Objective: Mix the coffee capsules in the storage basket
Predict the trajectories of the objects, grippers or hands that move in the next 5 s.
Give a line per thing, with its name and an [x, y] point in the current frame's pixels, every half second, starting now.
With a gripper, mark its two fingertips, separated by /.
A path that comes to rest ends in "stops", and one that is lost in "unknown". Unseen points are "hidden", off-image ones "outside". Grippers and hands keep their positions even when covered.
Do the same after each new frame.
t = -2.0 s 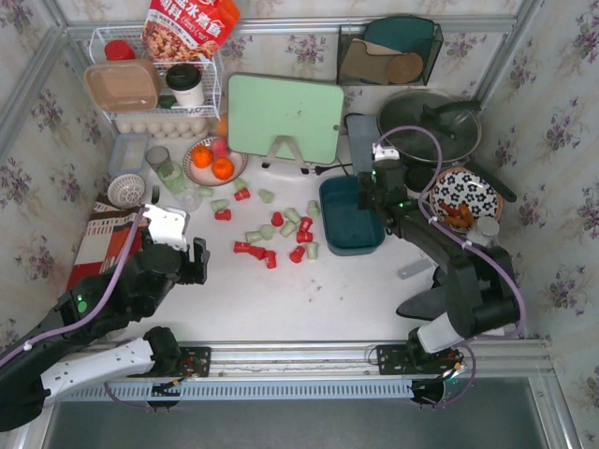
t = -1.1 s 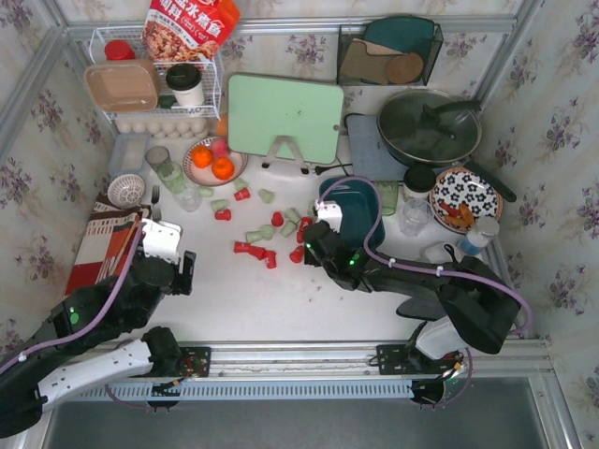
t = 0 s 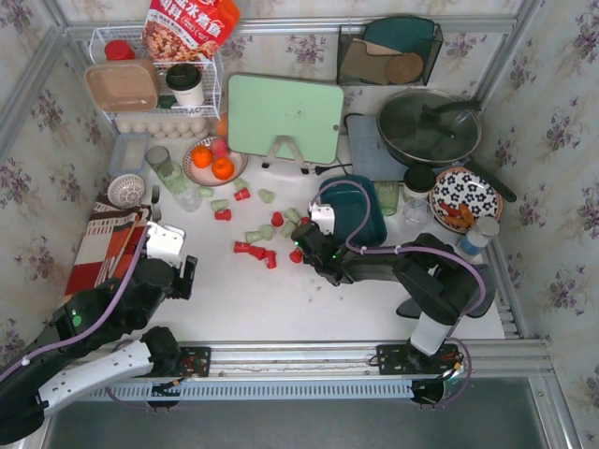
robot's left gripper: [165, 258]/[193, 268] [166, 258]/[194, 267] [168, 256]/[196, 265] [169, 255]/[197, 263] [177, 255]/[205, 259] [220, 248]/[244, 251] [236, 245]/[256, 247] [232, 247]/[249, 248] [231, 246]/[250, 246] [236, 255]/[244, 254] [249, 231]/[256, 232]
robot's right gripper: [309, 249]/[321, 248] [305, 247]/[314, 246] [306, 224]/[315, 223] [348, 219]/[357, 218] [335, 221]/[344, 220] [327, 226]/[347, 225] stops

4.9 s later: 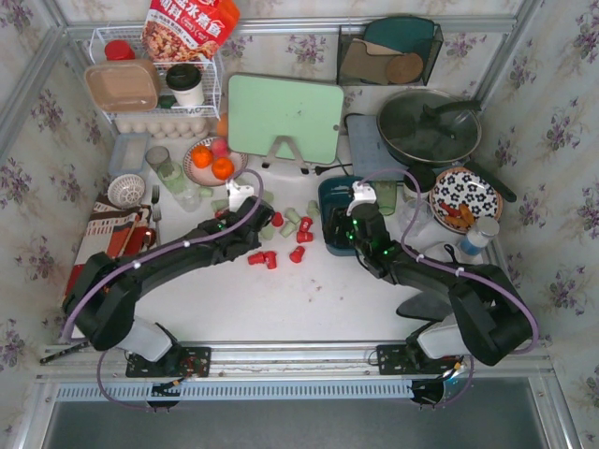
red coffee capsule: hidden hidden [342, 214] [340, 243] hidden hidden hidden hidden hidden hidden hidden
robot's left gripper: [244, 237]/[250, 237] [307, 215]/[313, 218] [334, 215]/[343, 219] [308, 214]/[327, 218] [247, 223]/[270, 220] [215, 234]/[243, 227] [207, 240]/[236, 233] [211, 241]/[239, 234] [213, 241]/[241, 235] stops
robot's right gripper: [323, 225]/[343, 224] [345, 220]/[365, 222] [359, 216]/[378, 220] [345, 213]/[363, 215] [303, 227]/[321, 221] [279, 247]/[297, 235] [284, 259]/[301, 245] [288, 262]/[305, 248] [289, 258]/[305, 246] [290, 255]/[304, 246] [295, 248]/[305, 242]

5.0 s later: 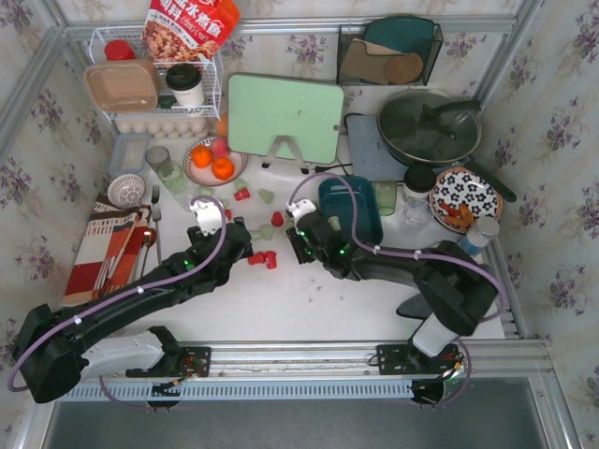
red coffee capsule: hidden [325, 224] hidden hidden hidden hidden hidden hidden [345, 236] [343, 236] hidden
red coffee capsule: [256, 258] [256, 258] hidden hidden hidden hidden hidden hidden [344, 224] [344, 230] hidden
robot's left gripper: [216, 243]/[244, 237] [227, 244]/[255, 241] [242, 261]/[268, 260] [244, 260]/[268, 259] [244, 259]/[265, 258] [246, 260]/[261, 258] [246, 250]/[259, 249] [297, 228]/[309, 232] [332, 217]/[346, 222] [312, 226]/[333, 232] [242, 226]/[271, 220]
robot's right gripper: [296, 248]/[306, 241] [336, 218]/[349, 216] [338, 220]/[357, 219] [333, 221]/[352, 220] [328, 223]/[347, 221] [327, 224]/[346, 221] [327, 224]/[346, 221] [346, 219]/[366, 220] [357, 216]/[376, 219] [346, 216]/[365, 216] [305, 227]/[322, 220]

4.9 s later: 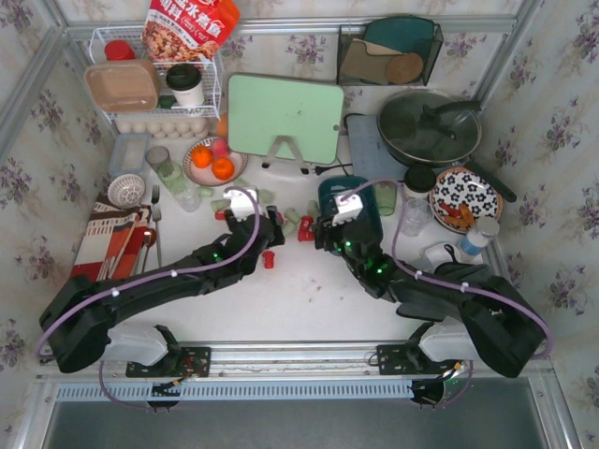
robot's left gripper: [254, 224]/[280, 221] [208, 237]/[239, 221] [212, 234]/[244, 221] [217, 234]/[249, 222] [219, 235]/[251, 224] [217, 236]/[250, 225] [230, 236]/[263, 230] [250, 246]/[281, 247] [261, 256]/[286, 258] [264, 259]/[275, 261] [277, 250]/[283, 251]
robot's right gripper: [312, 224]/[329, 219] [288, 242]/[303, 231] [295, 248]/[311, 237] [293, 244]/[310, 230] [291, 241]/[306, 229] [295, 241]/[304, 234] [323, 226]/[335, 221] [345, 215]/[364, 215] [345, 217]/[368, 217] [343, 217]/[367, 217] [348, 217]/[371, 218]

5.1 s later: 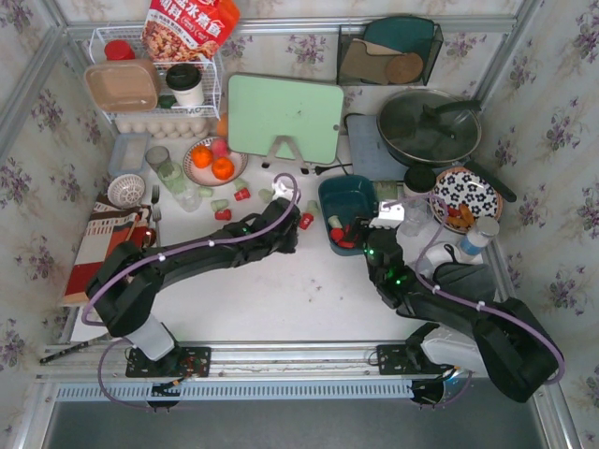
red coffee capsule: hidden [343, 201] [349, 201] [356, 202] [361, 202] stops
robot's left gripper: [289, 238]/[295, 240] [337, 202]/[344, 205] [318, 203]/[337, 208] [247, 218]/[269, 219] [232, 233]/[252, 232] [245, 234]/[264, 234] [249, 237]/[260, 237] [258, 222]/[272, 222] [319, 198]/[331, 201] [336, 206]/[350, 210] [317, 198]/[340, 206]
robot's right gripper: [352, 217]/[376, 219] [360, 215]/[383, 218] [355, 214]/[378, 217] [344, 215]/[367, 216] [341, 215]/[364, 215] [339, 216]/[362, 215] [339, 217]/[361, 217] [339, 217]/[362, 217] [347, 216]/[370, 217] stops

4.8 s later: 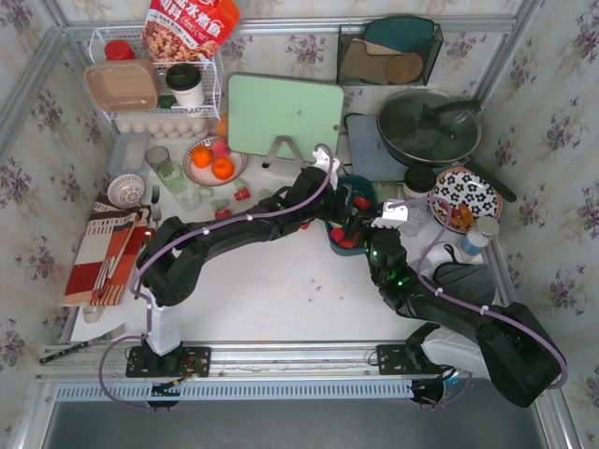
robot's left gripper: [329, 200]/[351, 208] [269, 203]/[296, 208] [206, 226]/[236, 225] [186, 239]/[217, 236] [182, 244]/[213, 241] [181, 247]/[212, 243] [207, 245]/[237, 245] [269, 235]/[292, 245] [291, 222]/[304, 230] [289, 236]/[296, 240] [319, 205]/[325, 209]
robot's right gripper: [351, 215]/[374, 217] [340, 217]/[362, 216] [282, 225]/[300, 216] [263, 232]/[279, 224] [268, 232]/[279, 226] [291, 215]/[303, 209] [344, 212]/[357, 212] [339, 214]/[359, 215] [339, 213]/[359, 214] [340, 214]/[360, 215] [354, 212]/[374, 215]

